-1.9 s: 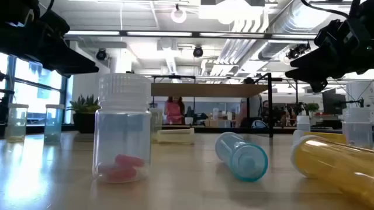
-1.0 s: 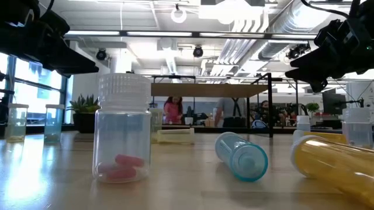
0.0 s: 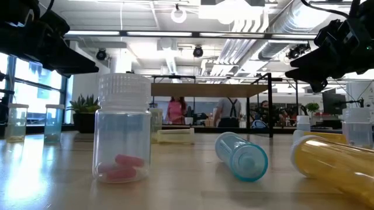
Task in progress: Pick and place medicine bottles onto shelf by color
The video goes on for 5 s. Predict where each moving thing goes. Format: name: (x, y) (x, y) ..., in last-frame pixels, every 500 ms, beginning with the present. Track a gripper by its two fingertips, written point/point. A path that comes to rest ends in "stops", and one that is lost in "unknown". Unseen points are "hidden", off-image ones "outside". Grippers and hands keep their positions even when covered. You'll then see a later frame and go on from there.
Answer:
robot's left gripper: (99, 70)/(95, 66) (99, 70)/(95, 66) (99, 70)/(96, 66) (100, 65)/(97, 60) (100, 62)/(95, 55) (102, 48)/(98, 39) outside outside (102, 6)/outside (80, 46)/(65, 37) (70, 82)/(56, 78)

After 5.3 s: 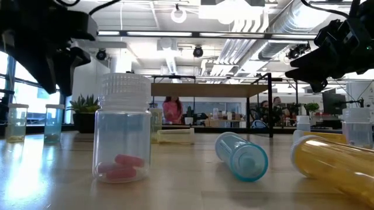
blue pill bottle with white cap: (54, 124) (54, 123) (56, 122) (81, 103) (106, 83) (126, 71) (137, 73) (149, 74) (153, 77) (153, 80) (153, 80)
robot's left gripper: (67, 97)/(53, 95) (66, 108)/(53, 109) (63, 109)/(54, 109) (63, 109)/(54, 109) (101, 79)/(96, 77) (139, 50)/(138, 49) (154, 50)/(155, 51) (152, 67)/(153, 68) (153, 69)/(154, 70) (152, 74)/(153, 74) (152, 74)/(153, 74)

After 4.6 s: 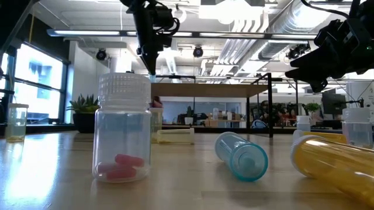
robot's left gripper: (152, 74)/(153, 74) (152, 74)/(153, 74) (156, 60)/(158, 61) (166, 35)/(166, 29) (164, 41)/(163, 34) (166, 50)/(164, 43) (168, 61)/(167, 53) (174, 54)/(173, 45) stops
robot's right gripper: (290, 66)/(285, 75) (290, 66)/(285, 76) (290, 66)/(285, 76) (290, 66)/(285, 75) (290, 66)/(285, 76) (290, 66)/(285, 75) (287, 64)/(284, 73) (296, 44)/(290, 58) (302, 37)/(297, 54) (320, 65)/(324, 81) (341, 82)/(346, 95)

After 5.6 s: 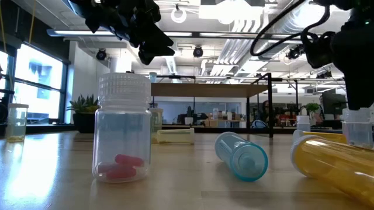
clear pill bottle with white cap: (357, 128) (357, 128) (352, 122) (285, 71) (247, 49) (252, 40) (251, 51) (242, 72) (240, 80) stops
robot's right gripper: (354, 111)/(359, 116) (351, 122)/(356, 124) (344, 113)/(347, 116) (277, 63)/(282, 68) (243, 43)/(248, 47) (251, 36)/(256, 38) (248, 50)/(253, 51) (239, 71)/(244, 71) (236, 79)/(241, 80) (235, 79)/(241, 80) (232, 73)/(238, 74)

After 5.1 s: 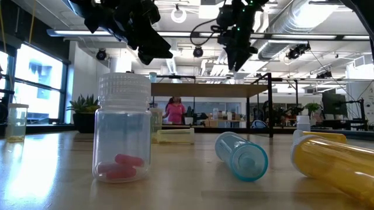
pale yellow pill bottle: (155, 125) (155, 125) (155, 125) (155, 125) (155, 125) (155, 125) (155, 125) (155, 125) (156, 125) (159, 122) (171, 101)
robot's left gripper: (172, 57)/(169, 49) (161, 69)/(158, 62) (154, 76)/(150, 67) (136, 95)/(132, 87) (134, 103)/(129, 97) (140, 99)/(136, 94) (147, 101)/(145, 98) (158, 117)/(158, 116) (160, 120)/(161, 120) (160, 120)/(161, 120) (176, 94)/(178, 93)
robot's right gripper: (231, 69)/(236, 71) (237, 60)/(241, 61) (239, 46)/(242, 47) (240, 42)/(242, 43) (241, 37)/(243, 38) (259, 49)/(262, 49) (267, 55)/(272, 56) stops

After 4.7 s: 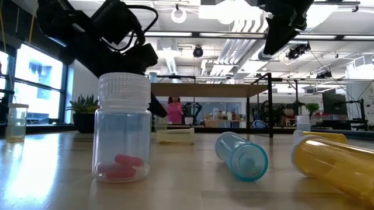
pale yellow pill bottle: (160, 121) (178, 88) (176, 76) (175, 65) (175, 68) (177, 73) (178, 79) stops
robot's left gripper: (165, 115)/(167, 114) (182, 82)/(184, 81) (187, 57)/(190, 57) (174, 63)/(178, 62) (173, 58)/(177, 57) (176, 71)/(180, 70) (178, 76)/(182, 76) (177, 78)/(181, 78) (176, 79)/(181, 78) (176, 78)/(182, 78) (178, 71)/(186, 70)

